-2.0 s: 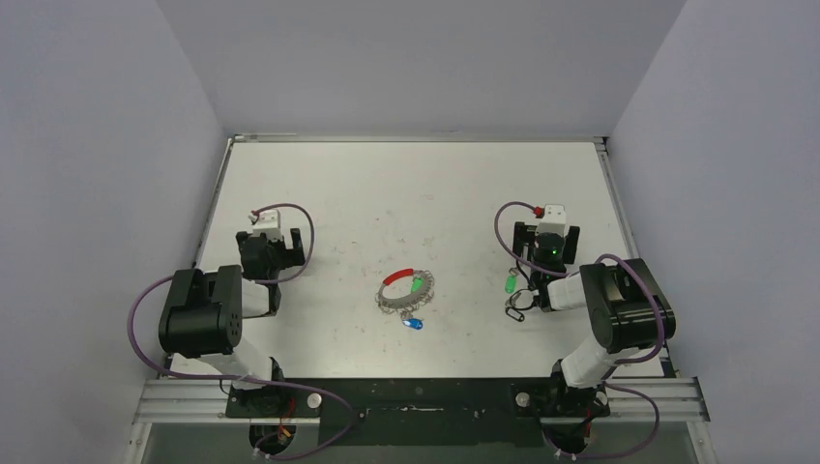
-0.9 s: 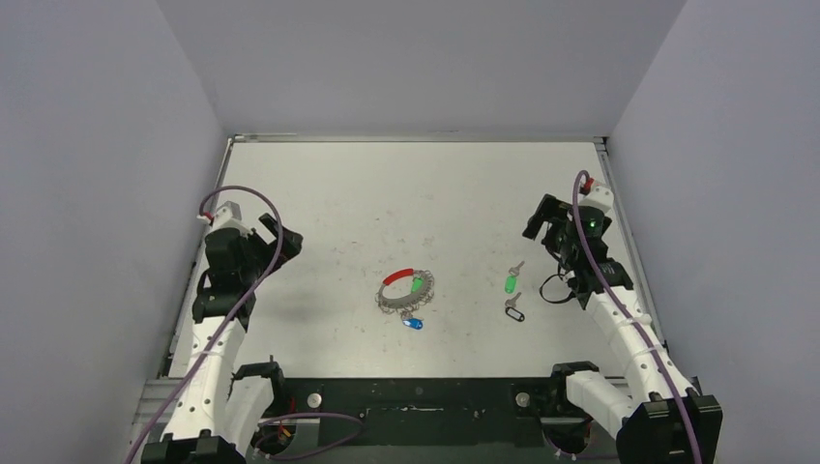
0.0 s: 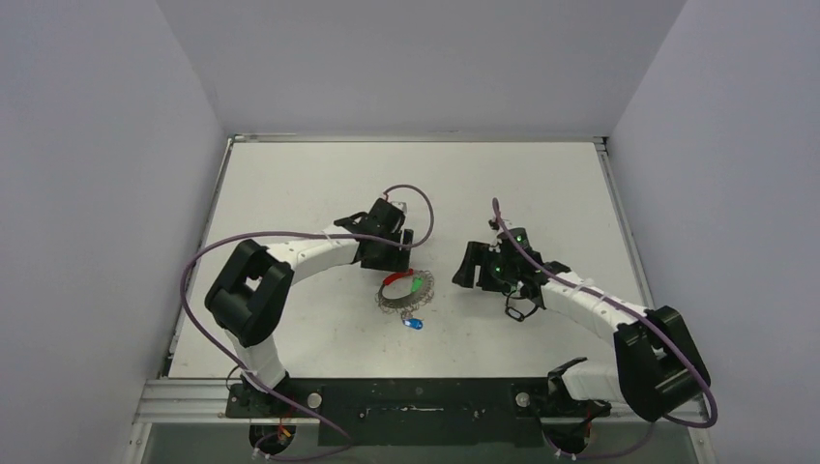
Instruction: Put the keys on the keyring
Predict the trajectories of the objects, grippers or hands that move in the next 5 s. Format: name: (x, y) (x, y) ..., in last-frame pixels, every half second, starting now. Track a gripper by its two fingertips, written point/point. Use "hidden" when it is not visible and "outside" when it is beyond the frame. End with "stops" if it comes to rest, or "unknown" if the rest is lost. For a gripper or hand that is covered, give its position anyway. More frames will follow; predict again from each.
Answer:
large metal keyring with red grip: (405, 291) (405, 291) (408, 293) (414, 295) (413, 295) (415, 295) (422, 296) (420, 296) (412, 307) (409, 313) (406, 314)
key with blue tag: (411, 322) (413, 322) (419, 322) (428, 322) (428, 322) (432, 321) (448, 304) (448, 304) (443, 316) (441, 322) (434, 329)
key with green tag: (418, 283) (418, 283) (413, 281) (411, 279) (411, 279) (416, 281) hidden (409, 285) (403, 294) stops
robot's left gripper: (380, 267)/(404, 271) (377, 285)/(390, 287) (393, 308)/(404, 309) (364, 304)/(399, 307) (360, 297)/(390, 296) (394, 300)/(406, 301) (404, 314)/(424, 317) (375, 306)/(397, 305) (356, 315)/(378, 312) (357, 322)/(377, 319) (370, 318)/(388, 317)
robot's right gripper: (455, 280)/(479, 282) (427, 279)/(432, 280) (408, 263)/(414, 263) (415, 259)/(445, 252) (436, 301)/(466, 298) (414, 279)/(430, 278) (410, 284)/(436, 278) (426, 283)/(453, 277) (411, 299)/(423, 294) (411, 310)/(433, 300) (421, 320)/(431, 317)

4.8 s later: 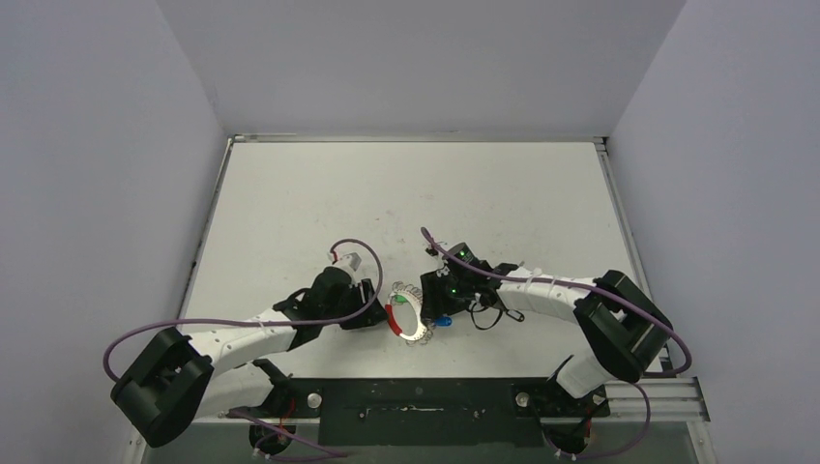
key with blue tag: (441, 322) (423, 341) (424, 340) (424, 339) (427, 341) (429, 339) stops
robot's left gripper: (370, 318)/(387, 316) (352, 317)/(381, 316) (347, 323)/(375, 319) (364, 319)/(380, 318) (378, 322)/(383, 322) (361, 316)/(375, 316) (363, 322)/(377, 321) (380, 316)/(389, 315) (368, 321)/(381, 318) stops
robot's right gripper: (422, 317)/(437, 311) (417, 335)/(426, 332) (421, 327)/(436, 323) (413, 304)/(425, 302) (417, 309)/(422, 308) (430, 308)/(449, 302) (418, 316)/(433, 311) (404, 305)/(415, 302) (416, 309)/(437, 301) (408, 325)/(421, 320) (416, 324)/(431, 318)

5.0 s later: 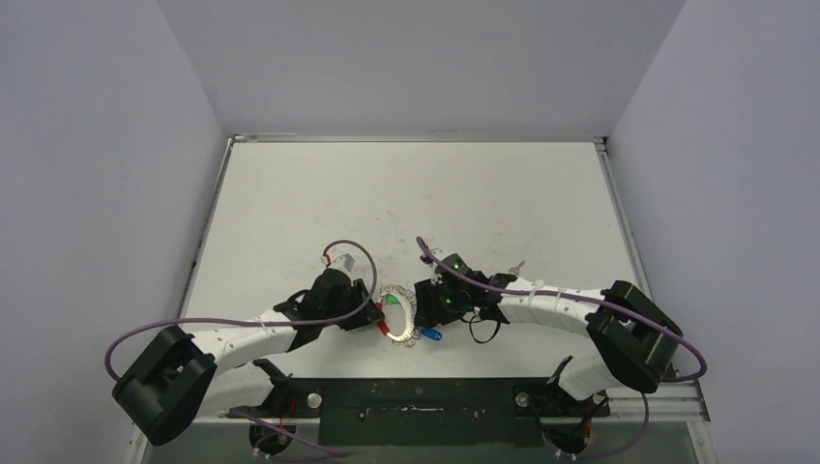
robot's left gripper: (371, 318)/(381, 315) (373, 301)/(381, 298) (363, 303)/(374, 300) (358, 305)/(368, 302) (361, 315)/(370, 313) (361, 317)/(370, 314) (362, 317)/(371, 314) (362, 318)/(372, 315) (373, 321)/(380, 319) (384, 336)/(392, 335) (377, 327)/(384, 326)
robot's right gripper: (416, 323)/(431, 318) (416, 326)/(428, 321) (409, 326)/(419, 322) (400, 328)/(417, 319) (409, 308)/(427, 297) (397, 323)/(408, 317) (397, 329)/(405, 324) (399, 328)/(409, 322) (402, 326)/(410, 321) (403, 331)/(410, 328) (394, 329)/(399, 327)

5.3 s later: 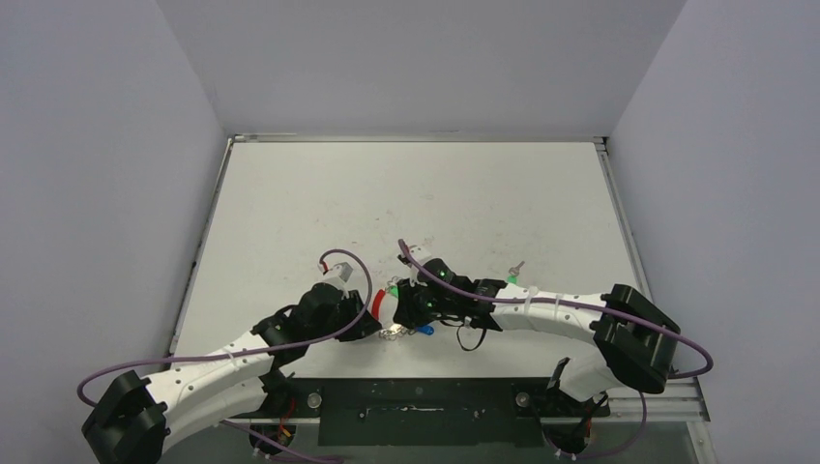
key with blue tag: (423, 329) (424, 329) (424, 328) (423, 326) (423, 326) (423, 326) (419, 327) (415, 329) (413, 329) (410, 329) (404, 332)
robot's right gripper: (395, 320)/(400, 317) (399, 326)/(408, 321) (402, 327)/(409, 323) (397, 323)/(402, 321) (397, 316)/(405, 313) (396, 320)/(410, 313) (402, 316)/(410, 312) (405, 315)/(413, 312) (395, 311)/(406, 306) (401, 314)/(418, 308) (379, 326)/(383, 323)

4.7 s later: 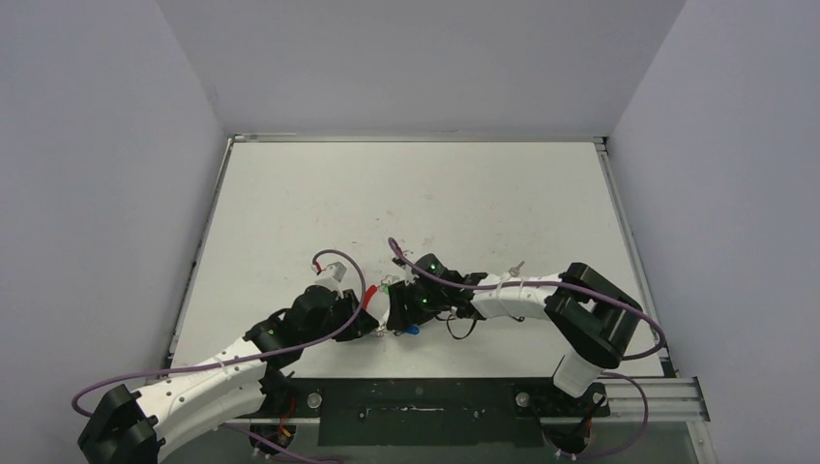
large metal keyring with red grip: (384, 306) (381, 307) (377, 307) (374, 311) (372, 316) (376, 323) (381, 326) stops
key with blue tag: (409, 329) (400, 333) (392, 337) (386, 342) (381, 349) (378, 356) stops
key with green tag: (387, 291) (385, 293) (384, 294) (384, 298) (385, 305) hidden (400, 317) stops
robot's left gripper: (369, 323)/(377, 322) (367, 323)/(375, 322) (362, 325)/(372, 323) (347, 328)/(359, 325) (337, 330)/(352, 324) (347, 321)/(356, 318) (344, 311)/(363, 307) (341, 316)/(365, 311) (342, 326)/(363, 320) (342, 331)/(360, 325) (344, 328)/(357, 323)
robot's right gripper: (389, 327)/(403, 319) (381, 307)/(388, 303) (395, 306)/(409, 301) (387, 331)/(391, 329) (388, 298)/(401, 294) (390, 327)/(394, 326) (397, 311)/(419, 298) (412, 306)/(435, 294) (415, 320)/(428, 314) (405, 320)/(412, 317) (402, 306)/(417, 301)

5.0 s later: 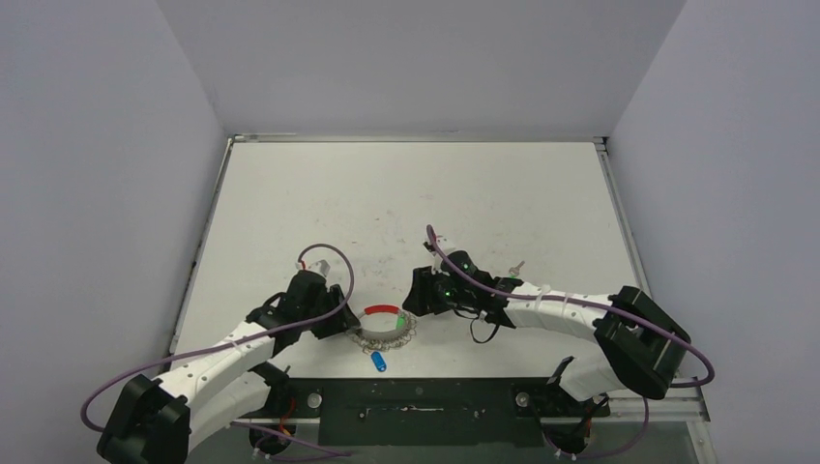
large metal keyring with red grip: (382, 327) (392, 319) (398, 313) (397, 311) stops
key with blue tag: (378, 360) (375, 344) (371, 331) (369, 328) (369, 327) hidden hidden hidden hidden hidden hidden
robot's left gripper: (344, 327)/(357, 323) (355, 309)/(366, 306) (373, 284)/(383, 282) (364, 292)/(377, 290) (384, 322)/(394, 321) (396, 326)/(403, 326) (393, 324)/(402, 324) (399, 331)/(407, 332) stops
robot's right gripper: (404, 306)/(419, 302) (415, 321)/(425, 318) (422, 323)/(436, 319) (421, 326)/(429, 324) (417, 330)/(423, 328) (417, 330)/(423, 328) (419, 328)/(425, 326) (418, 331)/(421, 330) (418, 329)/(420, 328) (414, 322)/(417, 321) (413, 314)/(423, 311)

